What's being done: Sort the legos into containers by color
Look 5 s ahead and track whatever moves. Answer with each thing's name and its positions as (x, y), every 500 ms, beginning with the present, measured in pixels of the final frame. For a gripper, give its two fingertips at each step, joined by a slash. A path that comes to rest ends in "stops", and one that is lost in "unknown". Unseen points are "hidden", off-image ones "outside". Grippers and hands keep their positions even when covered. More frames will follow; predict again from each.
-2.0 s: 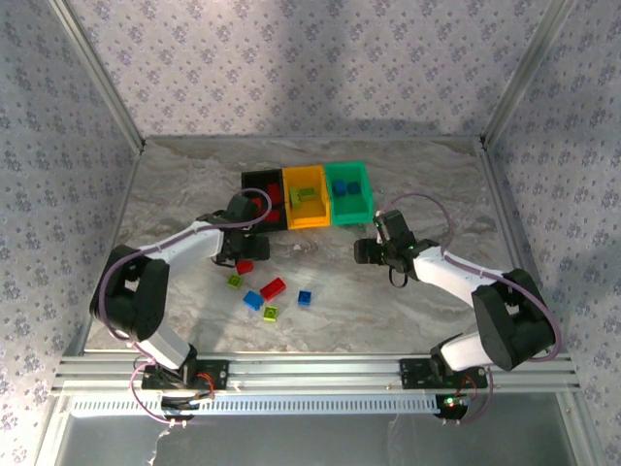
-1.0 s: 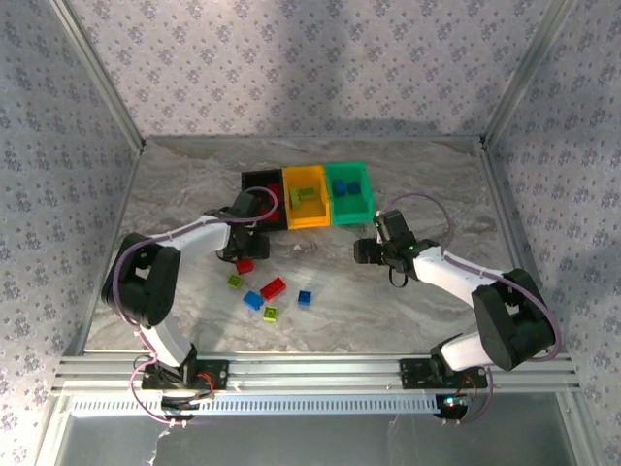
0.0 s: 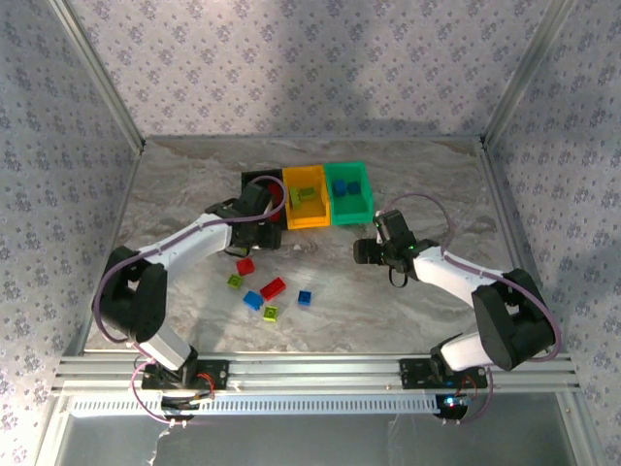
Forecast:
long blue lego brick: hidden hidden hidden (347, 196) (345, 209) stops
small blue lego brick: (305, 298) (305, 298) (305, 298) (305, 298) (305, 298) (305, 298) (317, 315) (324, 337) (324, 337) (324, 337) hidden
robot's left gripper: (253, 240)/(273, 241) (292, 197)/(312, 199) (335, 170)/(353, 173) (337, 173)/(361, 177) (303, 198)/(328, 204) (260, 237)/(286, 240) (247, 241)/(273, 243) (242, 242)/(268, 243) (244, 239)/(270, 241) (243, 245)/(269, 246) (243, 245)/(269, 246)
robot's right gripper: (360, 250)/(386, 249) (360, 250)/(386, 250) (360, 250)/(386, 249) (360, 249)/(386, 249) (340, 261)/(365, 257) (303, 285)/(328, 275) (295, 294)/(314, 286) (300, 313)/(321, 301) (317, 340)/(340, 328) (322, 341)/(336, 333) (321, 323)/(331, 319)

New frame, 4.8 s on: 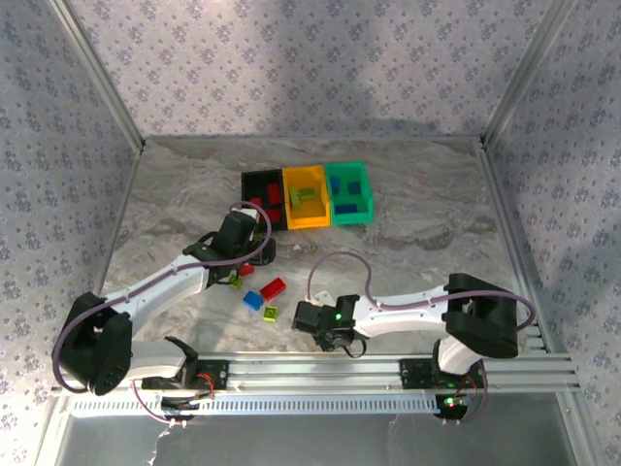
long red lego brick: (273, 288) (273, 288) (273, 288) (273, 288) (273, 288) (273, 288) (273, 288) (277, 280) (277, 238) (271, 205) (268, 201)
robot's left gripper: (243, 245)/(269, 246) (241, 250)/(267, 252) (233, 255)/(260, 256) (230, 261)/(256, 262) (245, 272)/(271, 276) (262, 275)/(285, 285) (271, 279)/(290, 291) (274, 279)/(283, 284) (276, 228)/(285, 232) (259, 187)/(268, 190) (255, 183)/(278, 190)
robot's right gripper: (325, 337)/(335, 332) (322, 272)/(332, 270) (344, 180)/(353, 181) (341, 181)/(354, 182) (337, 190)/(357, 190) (350, 217)/(371, 214) (352, 236)/(373, 232) stops

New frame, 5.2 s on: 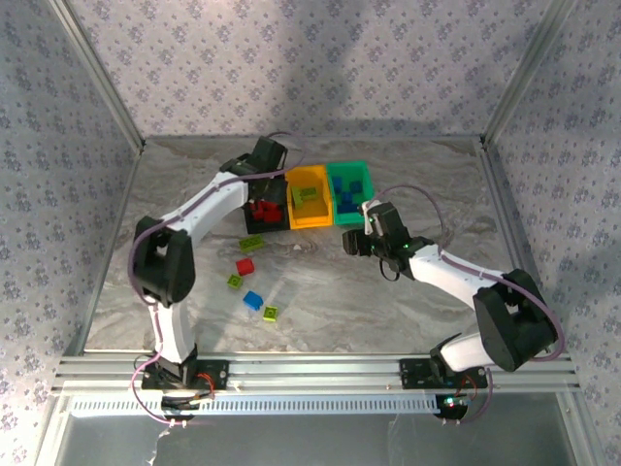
small red lego brick: (244, 266) (244, 266) (244, 266) (244, 266) (244, 266) hidden hidden hidden hidden hidden (258, 188)
robot's left gripper: (251, 186)/(276, 192) (242, 207)/(268, 210) (217, 244)/(243, 243) (198, 262)/(222, 254) (195, 267)/(217, 257) (200, 271)/(221, 261) (204, 269)/(225, 258) (206, 268)/(226, 258) (208, 268)/(228, 258) (199, 267)/(219, 257) (199, 269)/(219, 258)
robot's right gripper: (347, 238)/(368, 235) (344, 241)/(364, 237) (288, 276)/(307, 266) (237, 274)/(260, 262) (236, 270)/(256, 262) (241, 263)/(255, 256) (253, 190)/(270, 185) (254, 206)/(275, 199) (244, 248)/(267, 236) (239, 251)/(266, 239) (238, 250)/(263, 238)

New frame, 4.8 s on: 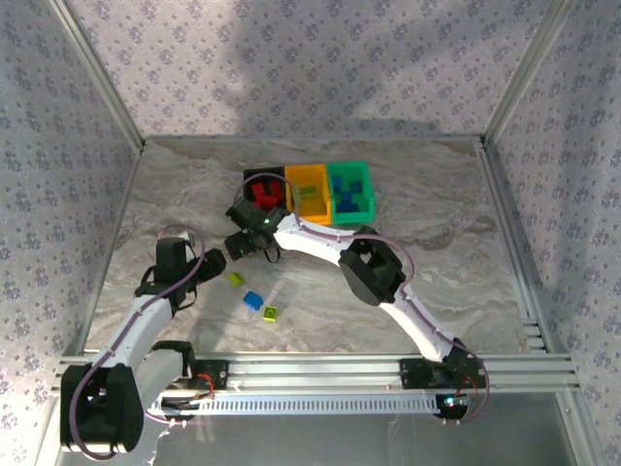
robot's left gripper: (199, 268)/(219, 258) (199, 269)/(220, 259) (200, 270)/(220, 259) (200, 270)/(220, 260) (201, 270)/(221, 260) (203, 273)/(223, 262) (206, 272)/(226, 262) (223, 271)/(242, 263) (227, 280)/(246, 273) (233, 283)/(246, 279) (239, 278)/(245, 275)
robot's right gripper: (237, 248)/(264, 236) (239, 246)/(258, 238) (239, 250)/(257, 241) (248, 223)/(267, 214) (298, 184)/(318, 179) (298, 191)/(322, 187) (303, 206)/(328, 198) (331, 227)/(357, 218) (339, 238)/(364, 229) stops

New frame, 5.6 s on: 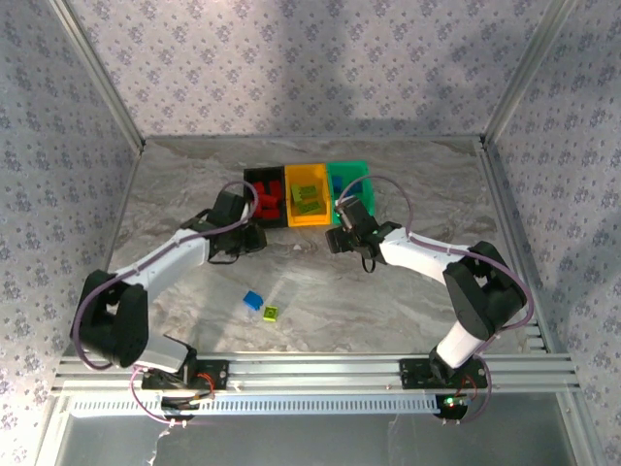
small green lego brick: (271, 314) (271, 314) (271, 314) (271, 314) (271, 314) (271, 314) (273, 315) hidden hidden hidden (314, 199)
robot's left gripper: (256, 244)/(262, 242) (296, 188)/(302, 188) (295, 191)/(314, 191) (287, 239)/(307, 245) (269, 302)/(289, 307) (262, 308)/(283, 310) (268, 309)/(282, 311) (283, 287)/(292, 289) (298, 218)/(307, 221) (306, 191)/(314, 193) (297, 186)/(317, 191)
robot's right gripper: (335, 237)/(360, 229) (341, 234)/(366, 227) (342, 235)/(368, 228) (347, 231)/(373, 226) (346, 231)/(372, 227) (346, 232)/(372, 227) (346, 232)/(372, 227) (346, 231)/(372, 227) (357, 228)/(383, 226) (356, 227)/(382, 228) (352, 228)/(377, 229)

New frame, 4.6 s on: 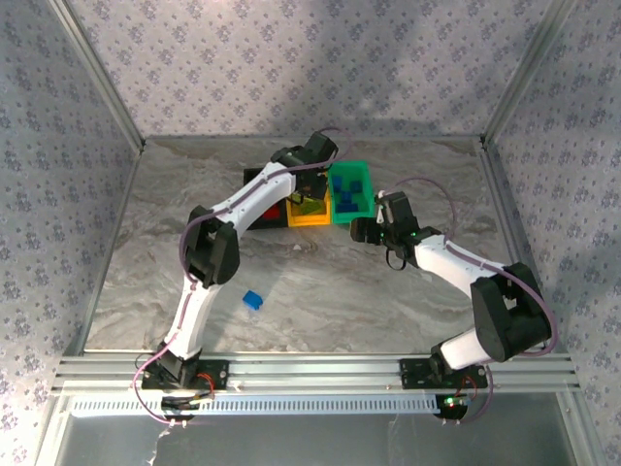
bright blue lego brick: (253, 300) (253, 300) (253, 300) hidden hidden hidden (291, 226) hidden hidden hidden (357, 194)
robot's left gripper: (306, 189)/(314, 191) (294, 191)/(315, 198) (241, 224)/(264, 227) (203, 251)/(227, 248) (198, 261)/(220, 255) (203, 263)/(224, 257) (204, 264)/(226, 258) (205, 267)/(226, 261) (205, 267)/(226, 261) (205, 266)/(226, 260) (197, 250)/(219, 245)
robot's right gripper: (356, 227)/(381, 228) (347, 231)/(372, 230) (286, 270)/(306, 253) (254, 300)/(269, 277) (243, 310)/(257, 288) (252, 303)/(259, 293) (287, 234)/(296, 227) (346, 187)/(355, 186) (350, 190)/(364, 189) (353, 188)/(375, 185) (379, 191)/(416, 187)

